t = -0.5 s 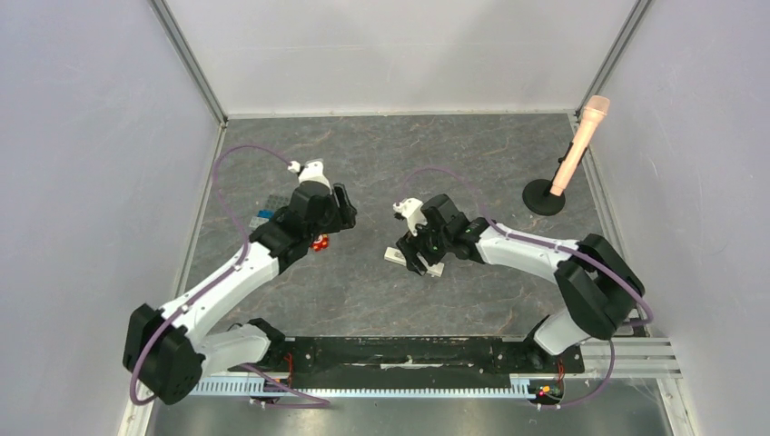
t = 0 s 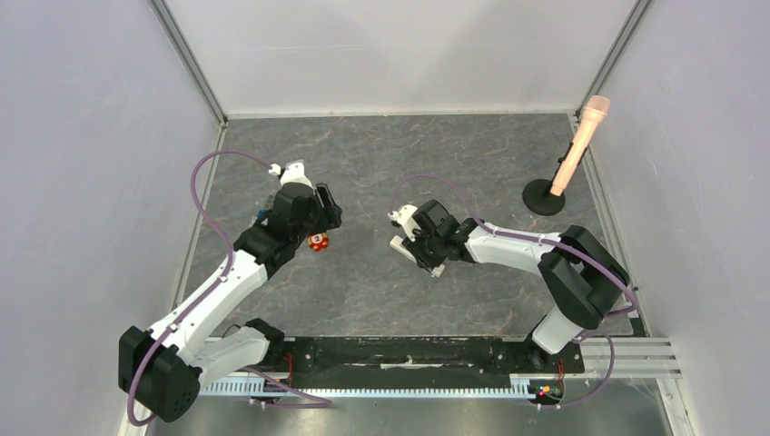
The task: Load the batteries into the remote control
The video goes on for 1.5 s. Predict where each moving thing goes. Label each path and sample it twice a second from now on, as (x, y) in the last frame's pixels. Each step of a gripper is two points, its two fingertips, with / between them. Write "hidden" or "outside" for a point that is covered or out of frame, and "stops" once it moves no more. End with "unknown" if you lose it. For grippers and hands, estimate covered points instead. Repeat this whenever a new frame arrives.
white remote control: (417, 257) (461, 228) (473, 225) (474, 226)
robot's right gripper: (422, 262)/(427, 256) (459, 231)/(468, 229) (471, 234)/(480, 233) (462, 228)/(496, 228)

